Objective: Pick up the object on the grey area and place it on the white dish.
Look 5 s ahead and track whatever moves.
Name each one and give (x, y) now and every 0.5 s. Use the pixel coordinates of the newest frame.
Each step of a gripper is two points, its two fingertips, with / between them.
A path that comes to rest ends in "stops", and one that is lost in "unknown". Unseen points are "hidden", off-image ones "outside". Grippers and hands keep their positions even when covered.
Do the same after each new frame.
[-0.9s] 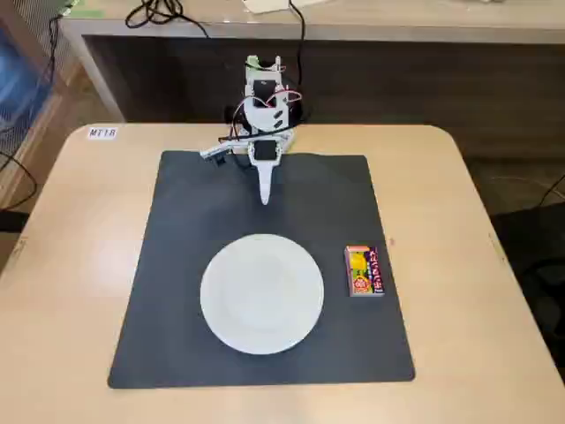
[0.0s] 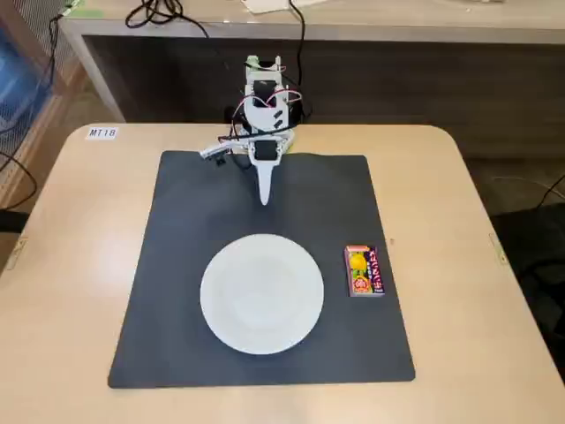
colorful candy box: (364, 270) (364, 270) (364, 270) (364, 270) (364, 270) (364, 270) (365, 270) (366, 269) (360, 270) (270, 282) (265, 270)
gripper: (264, 203)/(264, 203) (286, 203)/(286, 203) (339, 218)/(339, 218) (356, 232)/(356, 232) (359, 249)/(381, 250) (350, 258)/(390, 259) (346, 264)/(376, 265) (351, 265)/(375, 266) (348, 264)/(376, 267) (273, 270)/(283, 288) (262, 246)/(260, 265)

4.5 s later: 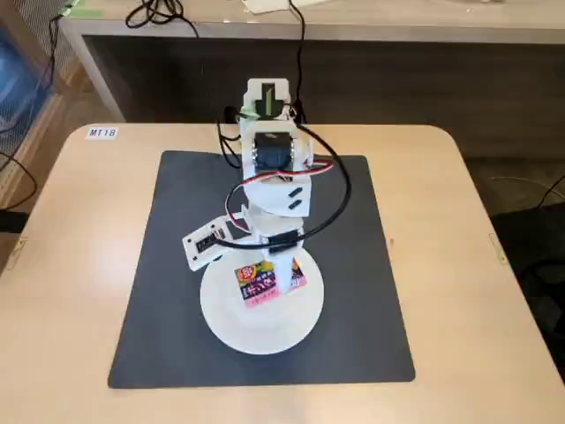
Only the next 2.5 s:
colorful candy box: (270, 282) (265, 270) (260, 259) (258, 254) stops
gripper: (273, 270)/(283, 288) (262, 246)/(260, 265) (269, 230)/(262, 290) (273, 171)/(273, 172) (269, 189)/(269, 189) (266, 203)/(266, 203)

